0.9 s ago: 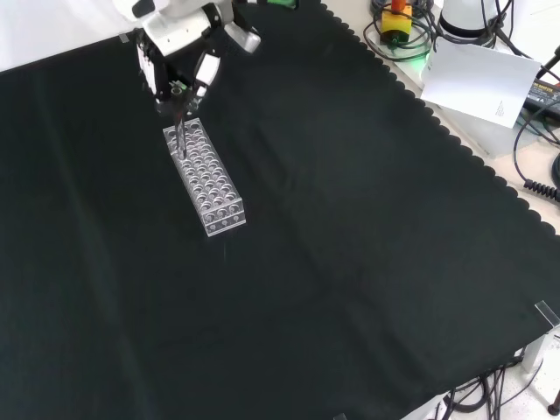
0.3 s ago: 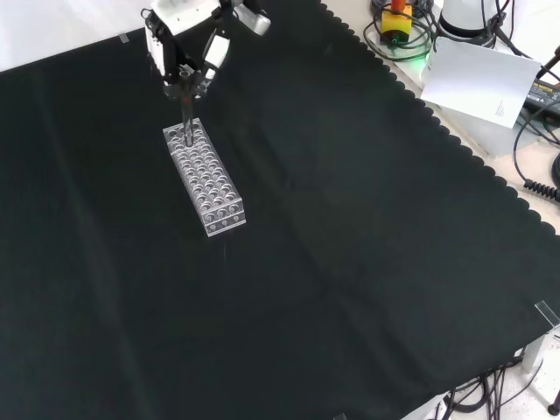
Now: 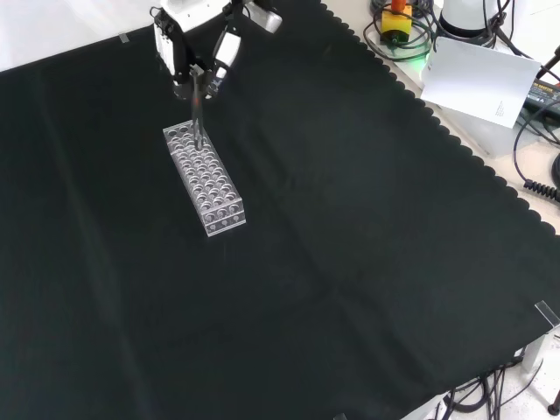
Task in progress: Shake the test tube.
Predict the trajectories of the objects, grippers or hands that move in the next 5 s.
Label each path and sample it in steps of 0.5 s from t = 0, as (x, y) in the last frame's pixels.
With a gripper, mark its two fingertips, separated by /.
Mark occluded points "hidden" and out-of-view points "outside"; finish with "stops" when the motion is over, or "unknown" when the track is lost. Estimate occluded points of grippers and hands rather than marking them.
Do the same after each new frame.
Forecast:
clear glass test tube: (198, 109) (223, 135) (208, 112) (194, 92) (179, 72) (178, 78) (192, 111) (184, 100) (177, 89) (165, 61) (163, 70)
robot gripper: (186, 91)/(206, 89) (213, 115)/(232, 112) (198, 94)/(217, 92) (183, 74)/(202, 73) (169, 54)/(187, 54) (168, 60)/(186, 60) (181, 94)/(200, 92) (174, 83)/(192, 82) (166, 72)/(184, 71) (154, 46)/(172, 45) (153, 54)/(171, 53)

